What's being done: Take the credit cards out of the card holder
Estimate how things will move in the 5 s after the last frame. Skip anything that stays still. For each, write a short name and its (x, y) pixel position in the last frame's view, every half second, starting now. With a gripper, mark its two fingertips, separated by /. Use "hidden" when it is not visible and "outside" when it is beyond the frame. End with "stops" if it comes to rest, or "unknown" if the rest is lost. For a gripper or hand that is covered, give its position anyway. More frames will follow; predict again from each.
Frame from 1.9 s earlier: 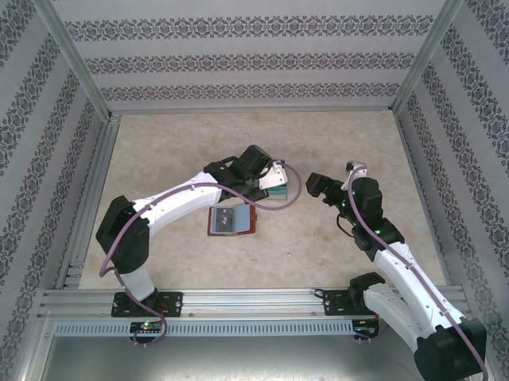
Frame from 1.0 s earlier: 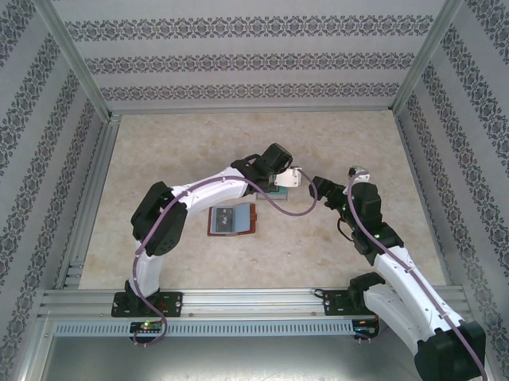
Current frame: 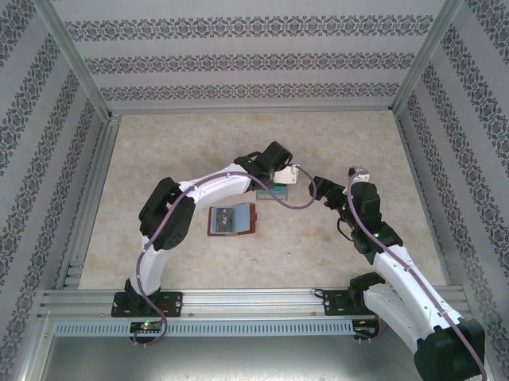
robot's left gripper: (271, 166)/(271, 173) (269, 151)/(270, 161) (263, 143)/(270, 160) (211, 166)/(240, 178) (198, 208)/(209, 206) (212, 214)/(212, 214) (216, 219)/(216, 219) stops
robot's right gripper: (314, 179)/(337, 187) (314, 179)/(337, 187) (309, 182)/(332, 189) (269, 199)/(289, 196) (237, 209)/(245, 208) (229, 215)/(232, 215) (229, 220)/(234, 221) (229, 221)/(233, 222) (224, 220)/(229, 220) (227, 221)/(232, 222) (231, 220)/(236, 221)

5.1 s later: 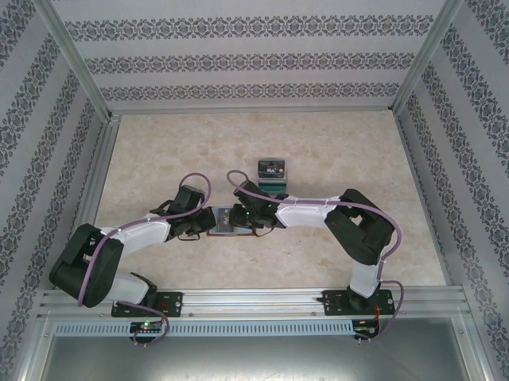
black VIP card: (226, 220) (226, 220) (227, 220) (229, 219) (230, 219) (230, 219) (233, 216) (241, 208) (250, 201) (254, 196) hidden
robot's left gripper: (215, 220)/(215, 220) (215, 221)/(215, 221) (215, 221)/(215, 221) (215, 221)/(215, 221) (215, 221)/(215, 221) (215, 221)/(215, 220) (215, 221)/(215, 220) (215, 220)/(215, 220) (214, 221)/(215, 221) (202, 203)/(220, 198) (189, 203)/(209, 199)
robot's right gripper: (231, 220)/(236, 221) (229, 221)/(233, 221) (234, 220)/(234, 220) (247, 219)/(248, 219) (230, 213)/(235, 214) (234, 220)/(240, 221) (230, 220)/(233, 220) (240, 217)/(240, 218) (254, 210)/(254, 210) (259, 186)/(259, 186) (270, 178)/(271, 178)

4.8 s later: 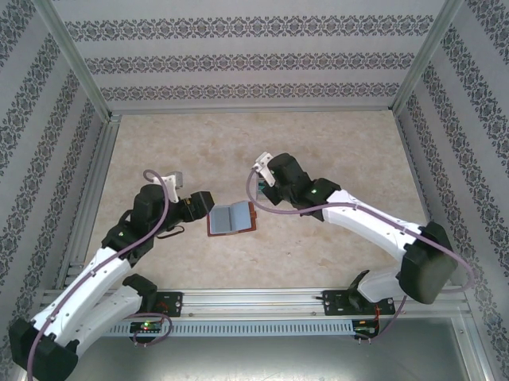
robot's left gripper: (194, 200)/(212, 196) (187, 204)/(207, 200) (185, 206)/(206, 202) (185, 206)/(206, 202) (185, 206)/(206, 202) (185, 206)/(206, 202) (185, 207)/(206, 203) (185, 208)/(206, 204) (193, 213)/(211, 209) (206, 223)/(217, 219) (213, 223)/(223, 219)
robot's right gripper: (268, 179)/(268, 179) (275, 170)/(275, 170) (270, 167)/(270, 167) (273, 171)/(273, 170) (271, 170)/(271, 169) (272, 170)/(273, 160) (271, 165)/(273, 154) (272, 164)/(276, 151) (256, 187)/(265, 177) (245, 209)/(252, 205) (246, 219)/(252, 216)

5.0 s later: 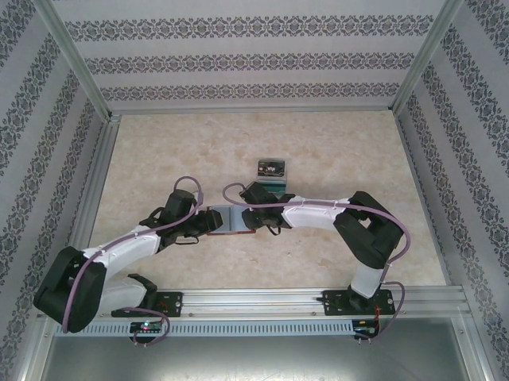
brown leather card holder: (231, 219) (231, 219) (231, 219) (231, 218) (231, 217) (235, 217) (245, 216) (247, 216) (246, 217) stops
robot's left gripper: (213, 223)/(223, 219) (214, 226)/(223, 222) (217, 224)/(227, 220) (217, 224)/(235, 217) (218, 219)/(236, 213) (221, 221)/(238, 215) (213, 217)/(231, 212) (220, 218)/(233, 214) (233, 216)/(242, 213) (238, 218)/(244, 215) (243, 217)/(248, 215)
robot's right gripper: (246, 219)/(252, 216) (245, 219)/(251, 216) (245, 219)/(251, 216) (244, 219)/(251, 216) (244, 217)/(251, 215) (243, 217)/(251, 215) (263, 209)/(273, 208) (262, 206)/(267, 205) (259, 206)/(264, 205) (259, 213)/(261, 212) (256, 213)/(258, 213)

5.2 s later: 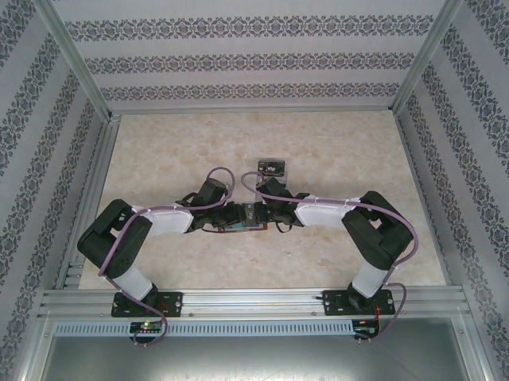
black VIP card: (251, 214) (249, 215) (245, 215) (233, 212) hidden hidden hidden hidden hidden hidden hidden
robot's left gripper: (243, 217)/(248, 215) (246, 216)/(246, 216) (240, 216)/(240, 216) (229, 212)/(229, 212) (233, 195)/(233, 195) (253, 171)/(253, 171) (261, 170)/(261, 170) (275, 171)/(275, 171) (277, 170)/(277, 171) (275, 172)/(275, 172) (273, 174)/(273, 175)
robot's right gripper: (256, 213)/(258, 213) (256, 213)/(258, 213) (256, 213)/(258, 213) (257, 212)/(259, 212) (276, 187)/(292, 185) (305, 195)/(331, 194) (310, 198)/(335, 198) (314, 198)/(340, 199) stops

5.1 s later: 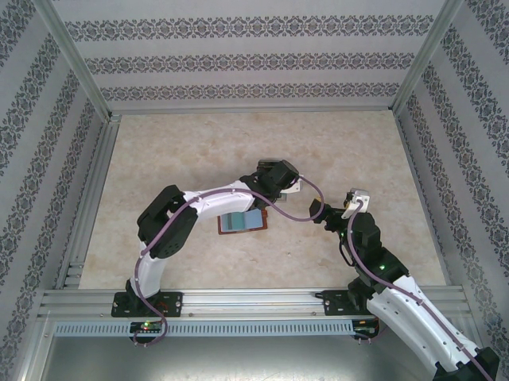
robot's left gripper: (272, 174)/(272, 174) (268, 165)/(269, 172) (267, 157)/(269, 166) (237, 142)/(260, 164) (195, 198)/(225, 203) (204, 228)/(223, 224) (223, 223)/(235, 219) (225, 221)/(238, 216) (226, 222)/(238, 218) (234, 218)/(248, 213) (248, 210)/(262, 207)
robot's right gripper: (315, 199)/(342, 201) (315, 200)/(341, 202) (315, 199)/(341, 202) (304, 202)/(329, 203) (278, 208)/(300, 203) (253, 208)/(261, 206) (255, 217)/(258, 216) (253, 217)/(256, 216) (253, 216)/(256, 216) (252, 216)/(255, 215) (267, 211)/(271, 211)

